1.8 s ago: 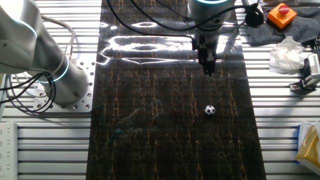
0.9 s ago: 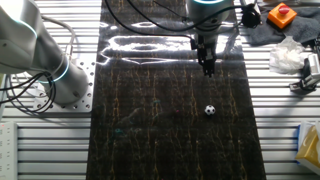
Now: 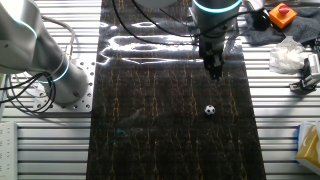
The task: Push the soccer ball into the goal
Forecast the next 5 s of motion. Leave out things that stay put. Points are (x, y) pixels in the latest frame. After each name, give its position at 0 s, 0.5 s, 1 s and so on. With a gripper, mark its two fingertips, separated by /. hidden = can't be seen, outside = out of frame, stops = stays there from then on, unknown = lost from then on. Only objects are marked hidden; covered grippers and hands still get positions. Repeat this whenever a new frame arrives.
gripper: (205, 57)/(214, 79) (212, 65)/(222, 85) (215, 74)/(226, 94) (217, 82)/(228, 102) (216, 88)/(227, 108) (214, 90)/(225, 110) (213, 91)/(223, 110) (210, 91)/(220, 110) (207, 90)/(217, 109) stops

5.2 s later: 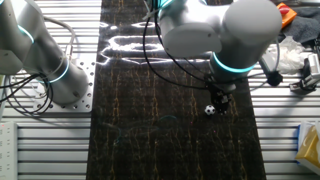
small black and white soccer ball: (210, 110) (210, 110) (210, 110) (210, 110) (210, 110) (210, 110) hidden hidden (207, 105) (205, 101) hidden
gripper: (208, 90)/(216, 109) (207, 91)/(216, 109) (209, 94)/(218, 113) (213, 103)/(221, 122) (211, 101)/(220, 122) (209, 99)/(219, 124) (205, 98)/(213, 122) (202, 93)/(209, 118) (204, 90)/(211, 114) (204, 85)/(210, 109) (205, 84)/(208, 107)

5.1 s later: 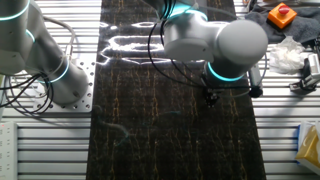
gripper: (205, 83)/(208, 103) (205, 82)/(208, 101) (204, 78)/(210, 102) (204, 77)/(213, 99) (203, 78)/(214, 98) stops

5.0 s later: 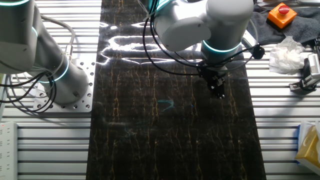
gripper: (203, 80)/(214, 96) (201, 79)/(216, 98) (202, 77)/(218, 96) (202, 72)/(217, 92) (205, 70)/(221, 88) (205, 71)/(224, 87) (205, 74)/(226, 88) (206, 75)/(226, 89) (206, 75)/(226, 89) (205, 75)/(225, 90) (204, 76)/(223, 91)

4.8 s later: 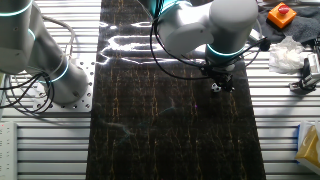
small black and white soccer ball: (217, 87) (217, 87) (217, 87) (216, 87) (208, 82) (205, 80) (202, 76) hidden hidden (188, 65) (187, 65)
gripper: (205, 76)/(224, 91) (204, 76)/(223, 92) (204, 76)/(223, 92) (203, 75)/(221, 91) (198, 71)/(216, 88) (194, 69)/(211, 85) (188, 65)/(204, 82) (184, 61)/(199, 78) (183, 56)/(197, 73) (183, 50)/(196, 67) (181, 50)/(194, 67)

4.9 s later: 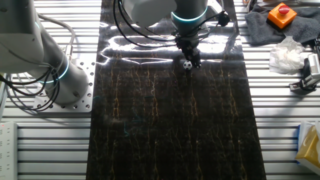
small black and white soccer ball: (187, 65) (186, 66) (186, 66) hidden hidden hidden hidden hidden hidden (179, 51) (179, 51)
gripper: (181, 50)/(194, 67) (180, 51)/(193, 68) (178, 53)/(191, 71) (177, 56)/(189, 74) (175, 51)/(186, 70) (176, 46)/(185, 65) (176, 45)/(185, 64) (175, 41)/(183, 61) (176, 39)/(183, 59) (180, 36)/(185, 57) (184, 30)/(189, 50)

